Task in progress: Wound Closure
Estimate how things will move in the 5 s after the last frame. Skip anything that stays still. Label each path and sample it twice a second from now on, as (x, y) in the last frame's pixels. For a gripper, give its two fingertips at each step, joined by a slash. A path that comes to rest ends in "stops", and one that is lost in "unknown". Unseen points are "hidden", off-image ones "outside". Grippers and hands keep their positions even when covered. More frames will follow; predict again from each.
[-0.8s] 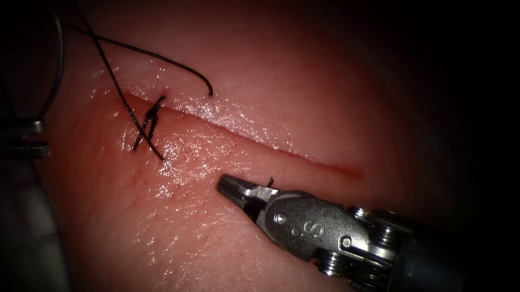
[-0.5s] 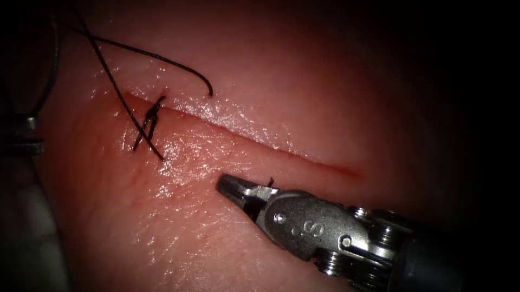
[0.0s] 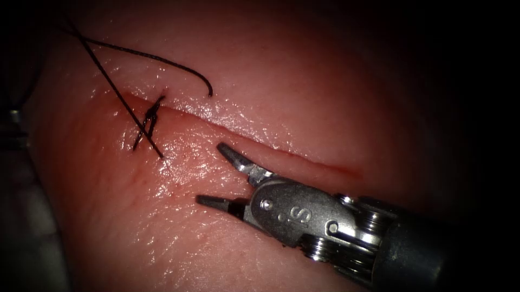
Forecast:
black suture thread: (110, 58) (110, 58) (110, 74) (111, 90) (112, 105) (102, 139) (94, 165) (97, 154) (97, 137) (100, 131) (109, 121)
curved metal suture needle: (39, 65) (37, 65) (44, 67) (51, 69) (58, 71) (58, 84) (55, 90) (34, 65) hidden hidden hidden
left gripper: (21, 116)/(28, 140) (19, 117)/(27, 142) (27, 122)/(34, 147) (34, 127)/(40, 152) (41, 132)/(47, 157) (35, 143)/(40, 169) (27, 147)/(32, 172) (6, 117)/(11, 141) outside outside outside
right gripper: (219, 146)/(197, 200) (180, 130)/(158, 182) (167, 156)/(151, 194) (154, 182)/(144, 206) (141, 208)/(136, 218) outside outside (98, 245)/(95, 251) (159, 208)/(149, 268) (164, 150)/(154, 211) (150, 155)/(146, 174)

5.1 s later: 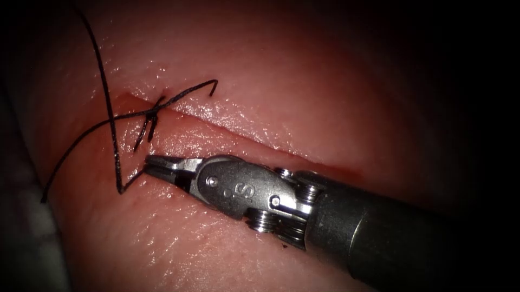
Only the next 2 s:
black suture thread: (111, 118) (122, 127) (128, 140) (120, 168) (114, 174)
right gripper: (147, 159)/(145, 168) (147, 212)/(144, 222) (146, 254)/(144, 264) outside outside

